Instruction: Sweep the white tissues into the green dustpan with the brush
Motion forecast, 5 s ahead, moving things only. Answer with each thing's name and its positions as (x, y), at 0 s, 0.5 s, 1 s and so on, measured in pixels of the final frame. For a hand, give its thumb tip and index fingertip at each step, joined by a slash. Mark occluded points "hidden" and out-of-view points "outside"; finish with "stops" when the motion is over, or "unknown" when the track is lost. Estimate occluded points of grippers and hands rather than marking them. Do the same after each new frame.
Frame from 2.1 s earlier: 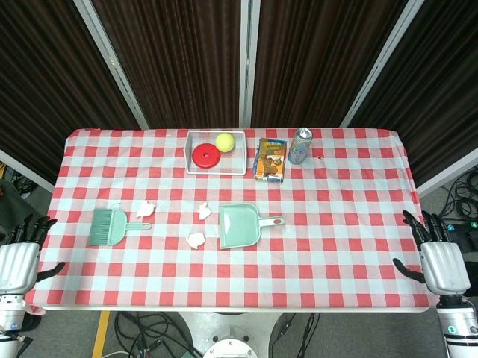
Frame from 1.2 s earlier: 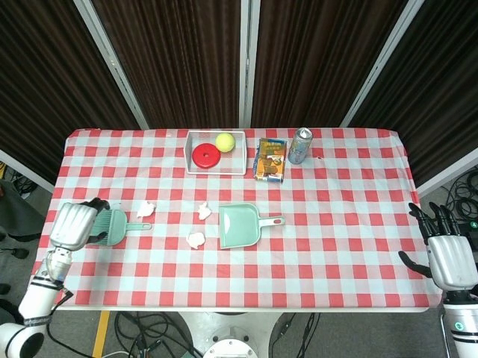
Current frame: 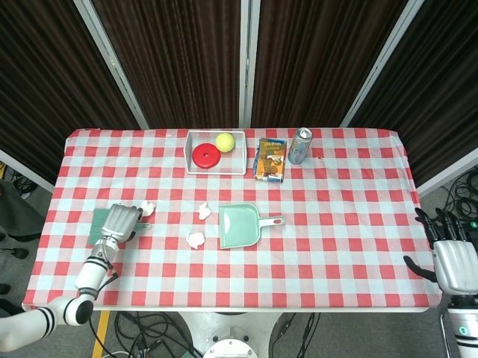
green hand brush: (114, 227) (114, 227) (114, 227) (117, 229) (120, 233) (122, 235) (123, 233) (123, 230) (119, 219) (141, 213) (171, 217)
green dustpan: (244, 225) (244, 225) (244, 225) (244, 225) (244, 225) (244, 225) (244, 225) (244, 225) (249, 219) (245, 221) (235, 220)
left robot hand: (134, 233)/(142, 210) (134, 233)/(141, 213) (134, 232)/(141, 213) (135, 232)/(139, 216) (138, 234)/(141, 221) (139, 236)/(142, 224) (141, 235)/(143, 223) (140, 231)/(143, 220) (137, 216)/(138, 204) (158, 210)/(160, 198) (187, 214)/(190, 202)
right robot hand: (404, 257)/(415, 208) (405, 258)/(417, 210) (406, 259)/(417, 210) (361, 251)/(358, 216) (310, 239)/(299, 214) (276, 231)/(264, 207) (271, 228)/(260, 207) (270, 226)/(260, 206) (276, 223)/(266, 201) (270, 224)/(260, 203) (260, 223)/(250, 203)

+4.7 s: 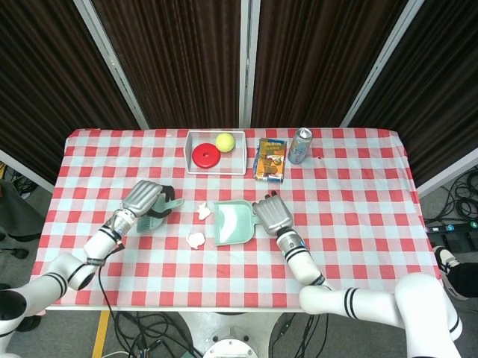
green hand brush: (154, 214) (183, 218) (205, 225) (181, 228) (186, 230) (210, 229) (218, 229) (200, 225) (171, 216) (164, 210) (164, 209)
green dustpan: (239, 222) (233, 219) (227, 220) (230, 223) (229, 228) stops
crumpled white tissue: hidden hidden hidden (208, 219) (205, 224) hidden hidden (223, 222) stops
crumpled white tissue: (204, 211) hidden hidden (214, 225) (212, 229) (219, 233) (229, 233) stops
crumpled white tissue: (196, 240) (196, 240) (199, 241) (193, 241) (190, 240) (209, 242) (220, 241) stops
left robot hand: (170, 210)/(173, 198) (199, 217)/(202, 204) (220, 222)/(223, 209) (194, 226)/(196, 213) (197, 227)/(198, 214) (222, 225)/(222, 212) (233, 224)/(233, 211) (212, 222)/(213, 208) (187, 213)/(187, 200) (176, 207)/(181, 189) (138, 210)/(140, 178)
right robot hand: (264, 225)/(253, 204) (257, 222)/(248, 202) (252, 222)/(243, 202) (253, 223)/(244, 204) (250, 227)/(240, 208) (246, 230)/(236, 211) (249, 232)/(240, 211) (251, 232)/(241, 210) (257, 235)/(241, 203) (291, 231)/(275, 197) (347, 232)/(339, 193)

